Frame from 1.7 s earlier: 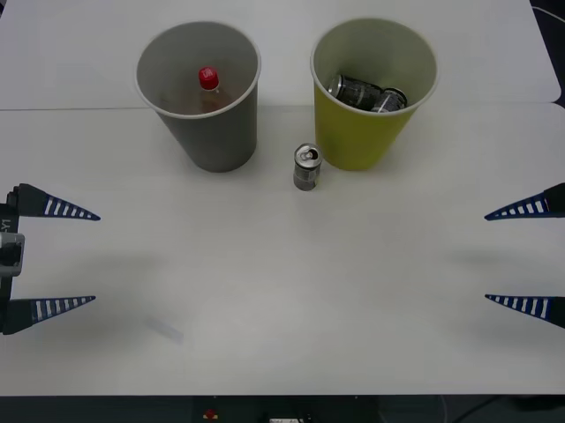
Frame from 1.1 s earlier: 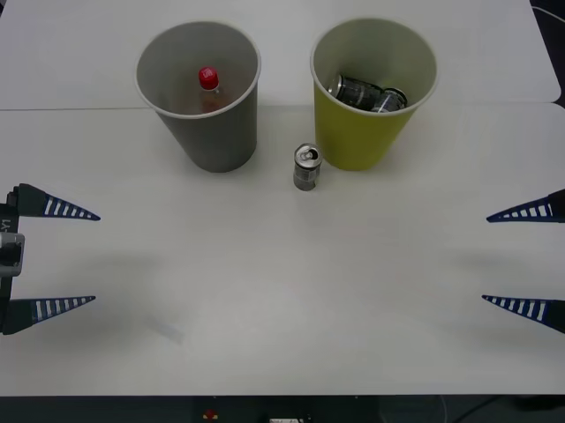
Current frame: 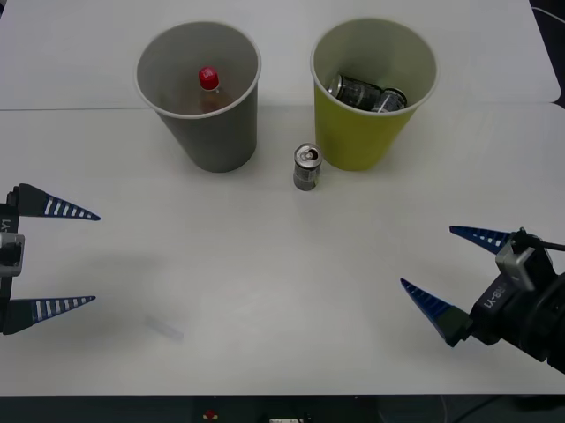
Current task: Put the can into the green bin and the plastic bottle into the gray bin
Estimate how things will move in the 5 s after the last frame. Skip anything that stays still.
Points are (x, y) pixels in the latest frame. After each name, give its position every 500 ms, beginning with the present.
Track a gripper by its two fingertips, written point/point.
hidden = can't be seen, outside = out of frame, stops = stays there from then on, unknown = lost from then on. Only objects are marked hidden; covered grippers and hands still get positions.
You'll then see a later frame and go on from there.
robot's right gripper: (405, 278)/(450, 231) (374, 256)/(430, 227) (353, 242)/(407, 223) (327, 227)/(378, 213) (303, 213)/(353, 200) (288, 198)/(337, 186) (280, 184)/(329, 173) (274, 170)/(323, 161) (273, 169)/(321, 160) (289, 167)/(305, 164) (297, 165)/(300, 164)

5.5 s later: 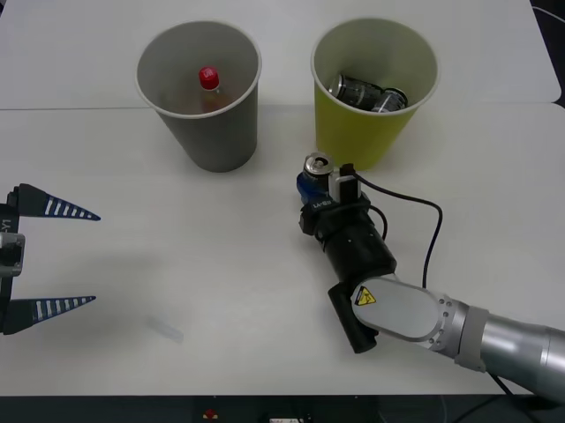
black Pepsi can: (317, 179) (333, 186) (361, 188) (409, 182) (457, 165) (473, 122) (452, 80) (431, 38) (396, 38) (373, 77) (365, 95)
robot's right gripper: (307, 171)/(310, 170) (320, 179)/(323, 177) (344, 182)/(347, 180) (387, 177)/(389, 175) (437, 167)/(440, 165) (457, 116)/(460, 115) (448, 60)/(451, 58) (417, 30)/(420, 29) (382, 34)/(385, 32) (361, 42)/(393, 26) (372, 37)/(412, 14)

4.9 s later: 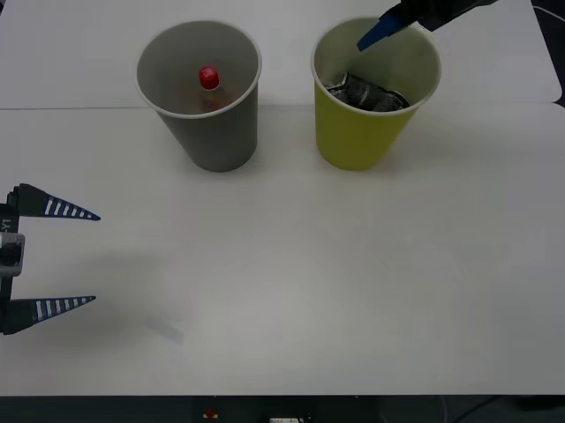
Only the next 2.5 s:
robot's right gripper: (363, 40)/(406, 17) (398, 40)/(432, 13) (447, 95)/(475, 52) (486, 171)/(497, 110) (506, 219)/(511, 149) (517, 263)/(516, 188)

